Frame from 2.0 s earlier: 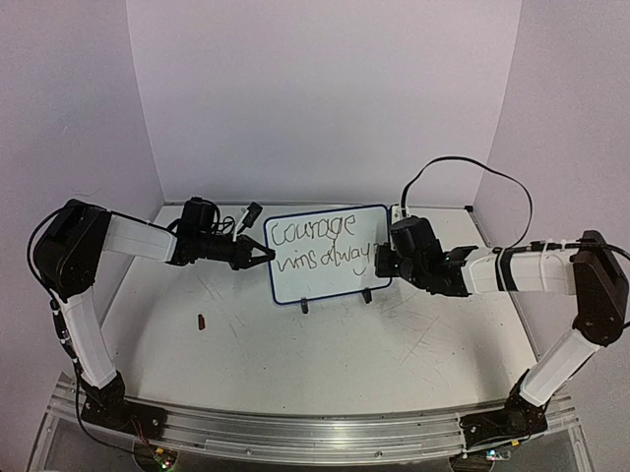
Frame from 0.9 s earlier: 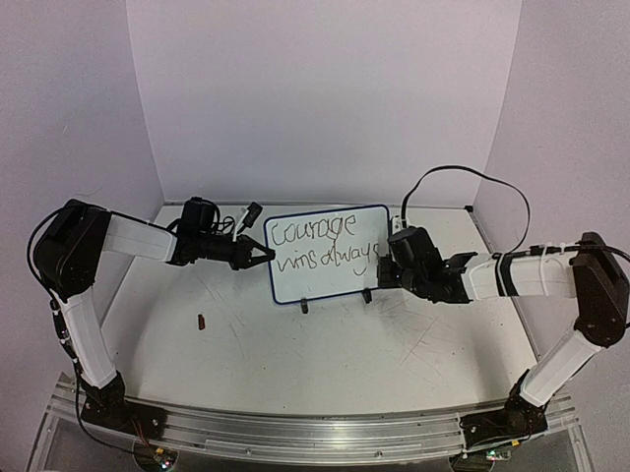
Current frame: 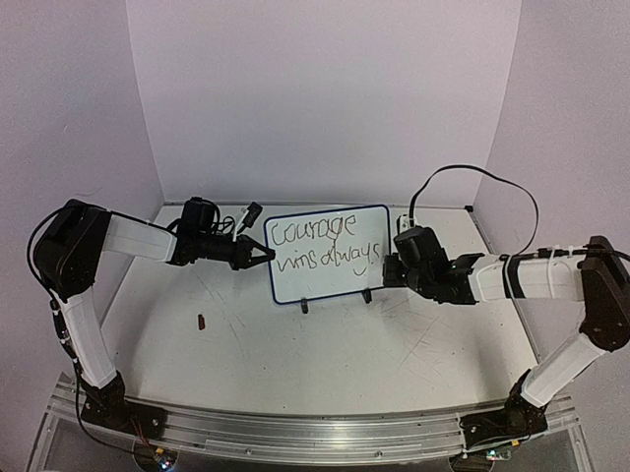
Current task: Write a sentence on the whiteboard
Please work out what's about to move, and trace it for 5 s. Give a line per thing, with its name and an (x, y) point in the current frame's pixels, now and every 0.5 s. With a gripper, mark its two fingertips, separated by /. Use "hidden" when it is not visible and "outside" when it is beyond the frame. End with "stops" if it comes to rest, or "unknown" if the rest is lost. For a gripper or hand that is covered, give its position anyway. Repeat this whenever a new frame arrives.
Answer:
white marker pen: (392, 264) (393, 264) (393, 266) (412, 249) (422, 241) (415, 245) (400, 250) (393, 246) (369, 244) (347, 246) (329, 262)
red marker cap: (201, 322) (201, 322) (201, 322) (201, 322) (201, 322) (201, 322) (201, 322) hidden hidden (282, 274) hidden
left gripper: (275, 253)/(275, 257) (275, 253)/(275, 257) (275, 253)/(275, 257) (273, 251)/(273, 256) (262, 239)/(263, 244) (239, 251)/(234, 257) (209, 316)/(189, 322) (216, 311)/(211, 317) (254, 287)/(254, 293) (282, 270)/(286, 276) (284, 273)/(288, 279)
right gripper: (387, 261)/(394, 256) (388, 261)/(395, 256) (387, 263)/(394, 258) (408, 247)/(414, 243) (418, 241)/(424, 237) (412, 245)/(417, 241) (397, 252)/(401, 247) (391, 248)/(395, 243) (369, 246)/(371, 241) (347, 248)/(348, 244) (327, 264)/(328, 259)

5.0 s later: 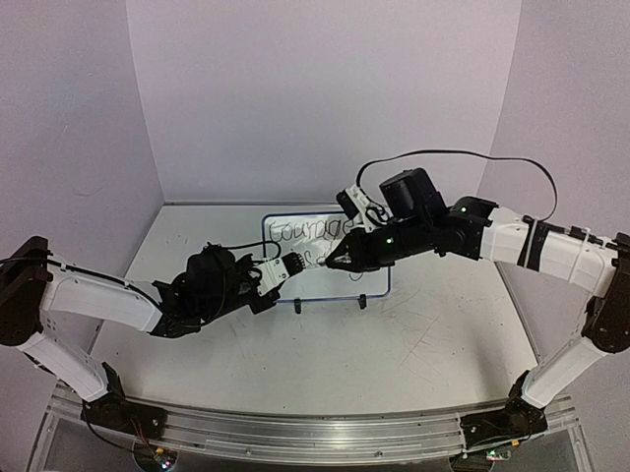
white marker pen: (328, 263) (326, 258) (324, 258) (324, 258) (319, 261) (309, 270) (298, 285) (299, 294) (305, 289) (276, 305) (250, 328)
left gripper: (285, 273)/(288, 279) (286, 274)/(290, 280) (286, 274)/(290, 280) (286, 274)/(290, 280) (286, 274)/(290, 280) (287, 281)/(290, 286) (283, 293)/(286, 299) (286, 303)/(288, 308) (289, 299)/(292, 305) (264, 319)/(271, 322) (242, 350)/(250, 352)
right gripper: (326, 265)/(327, 260) (324, 260)/(325, 255) (322, 260)/(323, 255) (322, 260)/(323, 255) (317, 263)/(318, 258) (306, 272)/(306, 267) (296, 288)/(295, 283) (298, 296)/(297, 291) (361, 229)/(362, 223) (400, 196)/(403, 189) (410, 195)/(413, 188)

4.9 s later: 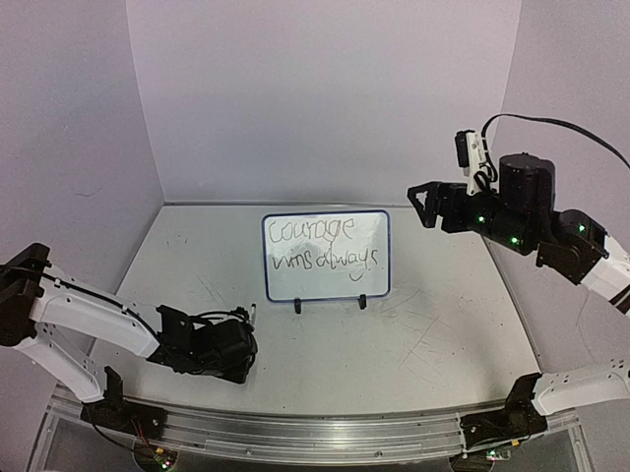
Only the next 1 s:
left gripper: (243, 346)/(251, 348) (240, 358)/(249, 360) (246, 205)/(261, 205)
right gripper: (408, 196)/(411, 189) (415, 193)/(418, 186) (464, 158)/(468, 151)

